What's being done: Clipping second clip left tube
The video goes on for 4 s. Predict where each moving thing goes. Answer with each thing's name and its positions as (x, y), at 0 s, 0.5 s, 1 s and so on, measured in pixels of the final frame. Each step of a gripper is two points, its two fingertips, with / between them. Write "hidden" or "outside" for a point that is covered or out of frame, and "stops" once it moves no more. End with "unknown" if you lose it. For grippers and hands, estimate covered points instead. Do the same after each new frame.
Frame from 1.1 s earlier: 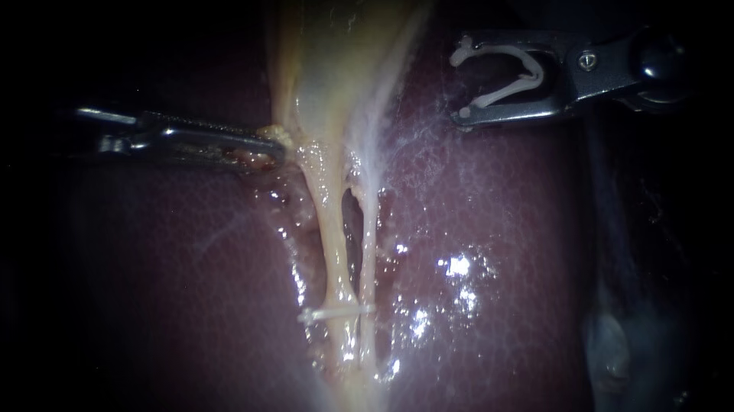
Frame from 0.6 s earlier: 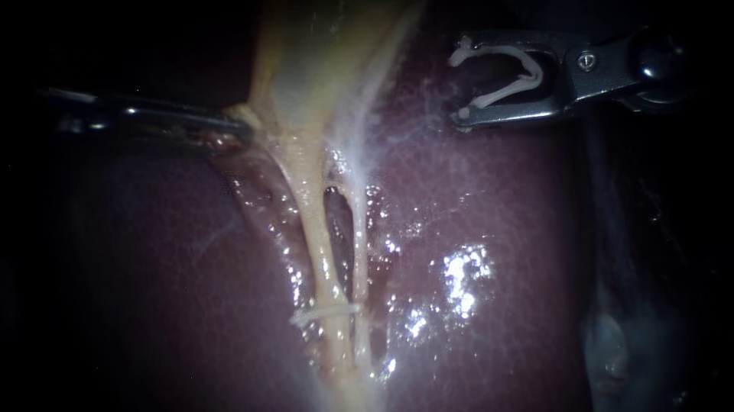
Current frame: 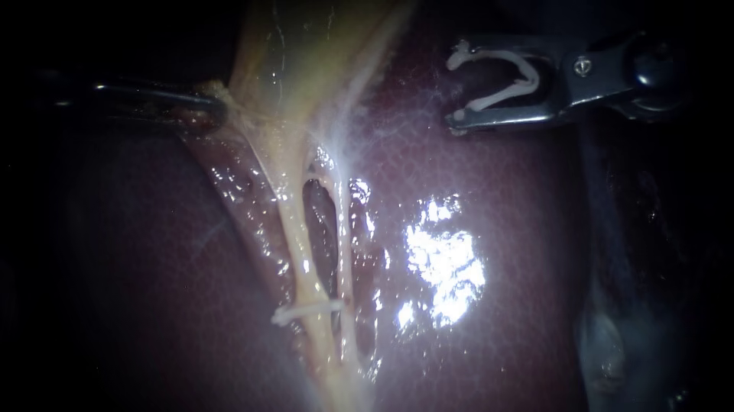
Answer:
white surgical clip: (493, 81) (462, 140) (401, 220) (368, 267) (347, 287) (317, 286) (302, 281) (298, 279) (296, 278)
right gripper: (456, 45)/(447, 124) (428, 110)/(416, 181) (369, 193)/(353, 258) (340, 242)/(323, 302) (322, 264)/(303, 319) (290, 272)/(273, 319) (259, 275)/(268, 312) (253, 275)/(256, 299) (249, 276)/(249, 292)

